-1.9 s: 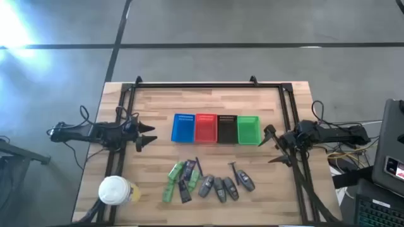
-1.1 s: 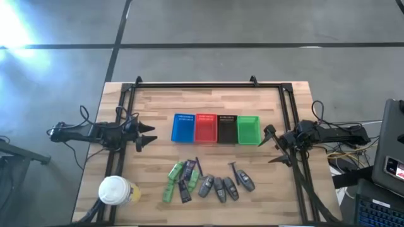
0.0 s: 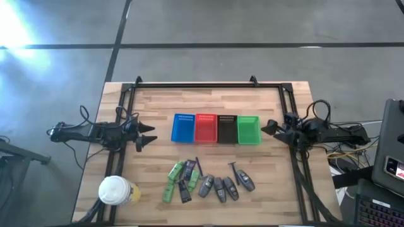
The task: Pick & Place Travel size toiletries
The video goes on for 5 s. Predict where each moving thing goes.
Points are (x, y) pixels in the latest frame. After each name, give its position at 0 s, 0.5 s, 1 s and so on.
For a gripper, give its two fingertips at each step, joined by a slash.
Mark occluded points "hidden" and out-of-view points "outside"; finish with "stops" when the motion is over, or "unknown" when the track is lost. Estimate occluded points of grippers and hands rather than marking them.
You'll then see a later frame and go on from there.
gray roll-on bottle: (246, 180) (246, 180) (246, 180) hidden hidden (246, 181) (246, 178) (248, 161) (252, 134) (249, 132) (248, 132)
robot's right gripper: (272, 135)/(260, 129) (266, 133)/(256, 133) (250, 171)/(257, 168) (244, 196)/(255, 188) (247, 190)/(257, 179) (243, 190)/(253, 179) (244, 187)/(251, 179) (244, 182)/(249, 178) (250, 138)/(257, 139) (247, 134)/(254, 135) (243, 133)/(254, 133)

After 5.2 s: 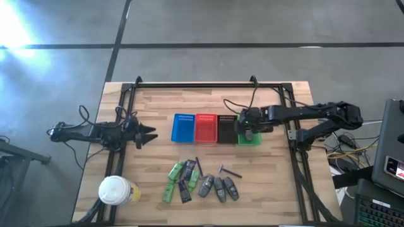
small green bottle: (175, 171) (175, 171) (175, 171) (175, 171) (175, 171) (175, 171) (175, 171) (175, 171) (177, 156) (180, 141) (182, 127)
robot's left gripper: (155, 130)/(158, 136) (154, 129)/(157, 129) (160, 132)/(162, 131) (162, 150)/(169, 156) (171, 159)/(180, 166) (170, 165)/(178, 173) (170, 167)/(176, 173) (172, 167)/(176, 171) (178, 157)/(182, 160) (181, 127)/(186, 129) (181, 128)/(186, 129)
robot's right gripper: (239, 130)/(252, 130) (233, 130)/(246, 128) (240, 139)/(252, 133) (244, 147)/(256, 139) (246, 150)/(257, 142) (246, 152)/(258, 144) (246, 153)/(258, 144) (246, 153)/(258, 145) (246, 151)/(257, 143) (245, 147)/(257, 140) (245, 145)/(257, 140)

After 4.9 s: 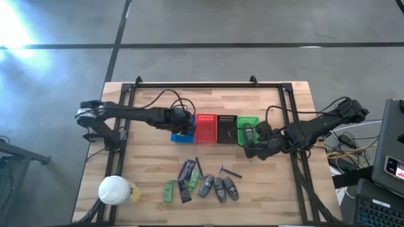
gray roll-on bottle: (231, 189) (231, 189) (231, 189) (231, 189) (231, 189) hidden (231, 190) (232, 187) (236, 177) hidden (245, 130)
robot's left gripper: (181, 128)/(186, 129) (179, 128)/(188, 130) (179, 139)/(186, 143) (181, 149)/(187, 156) (180, 155)/(184, 164) (178, 157)/(180, 167) (177, 156)/(180, 167) (177, 156)/(180, 166) (178, 152)/(182, 161) (177, 152)/(182, 160) (169, 159)/(175, 167)
robot's right gripper: (245, 145)/(257, 140) (245, 145)/(257, 139) (245, 151)/(257, 145) (237, 176)/(247, 167) (230, 191)/(242, 182) (221, 193)/(233, 185) (222, 190)/(234, 182) (227, 187)/(234, 182) (234, 171)/(241, 167) (247, 132)/(255, 130) (243, 127)/(252, 126)

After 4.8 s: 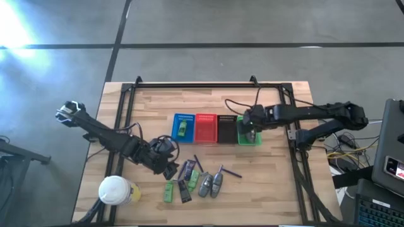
small green bottle: (168, 192) (168, 192) (169, 192) (171, 191) (170, 190) hidden (168, 156) (180, 132) (186, 130) stops
robot's left gripper: (173, 157)/(179, 165) (164, 165)/(170, 172) (160, 179)/(168, 184) (165, 189)/(173, 193) (165, 185)/(172, 188) (167, 175)/(171, 177) (170, 156)/(174, 157) (182, 122)/(185, 123) (183, 123)/(190, 125) (173, 139)/(182, 143) (169, 162)/(176, 169)
robot's right gripper: (245, 128)/(253, 127) (241, 126)/(252, 125) (238, 132)/(250, 128) (241, 137)/(253, 132) (242, 139)/(254, 133) (245, 134)/(255, 130) (246, 132)/(256, 127) (245, 131)/(256, 126) (245, 130)/(257, 126) (246, 134)/(257, 129) (236, 162)/(246, 155)

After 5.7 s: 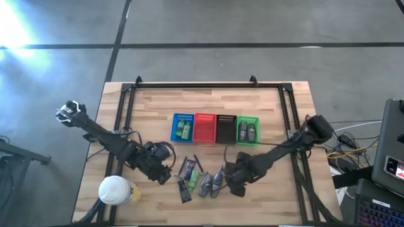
gray roll-on bottle: (217, 185) (215, 189) (214, 193) (213, 197) stops
blue disposable razor: (230, 172) hidden hidden hidden hidden hidden hidden hidden hidden hidden (226, 132)
robot's left gripper: (166, 160)/(172, 169) (166, 159)/(171, 169) (166, 159)/(172, 169) (167, 154)/(173, 164) (166, 150)/(171, 160) (166, 146)/(172, 156) (165, 145)/(171, 155) (165, 145)/(171, 155) (165, 145)/(171, 155) (164, 148)/(170, 158) (172, 161)/(179, 168)
robot's right gripper: (233, 180)/(235, 171) (232, 177)/(232, 174) (230, 168)/(230, 168) (223, 132)/(223, 132) (224, 131)/(225, 131) (213, 129)/(213, 129) (210, 129)/(211, 129) (216, 129)/(216, 129) (225, 130)/(226, 130) (221, 133)/(228, 132) (234, 149)/(244, 146)

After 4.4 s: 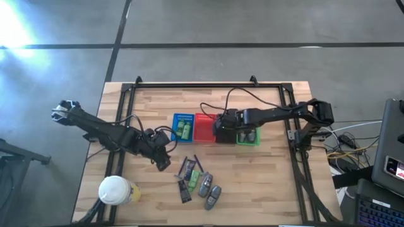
blue disposable razor: (182, 167) (182, 167) hidden hidden hidden (193, 155) (203, 148) (206, 146) (207, 144) (213, 141) (224, 132)
robot's left gripper: (165, 147)/(170, 156) (170, 159)/(177, 166) (175, 164)/(183, 171) (179, 165)/(182, 168) (181, 165)/(181, 165) (191, 156)/(191, 156) (202, 148)/(202, 148) (207, 147)/(207, 147) (209, 143)/(209, 143) (205, 139)/(207, 142) (185, 134)/(188, 139)
robot's right gripper: (222, 131)/(228, 131) (232, 147)/(242, 144) (236, 154)/(246, 149) (238, 153)/(246, 149) (237, 151)/(243, 147) (223, 151)/(227, 147) (211, 144)/(214, 140) (207, 144)/(210, 139) (208, 141)/(209, 139) (210, 135)/(210, 135) (229, 125)/(229, 125)

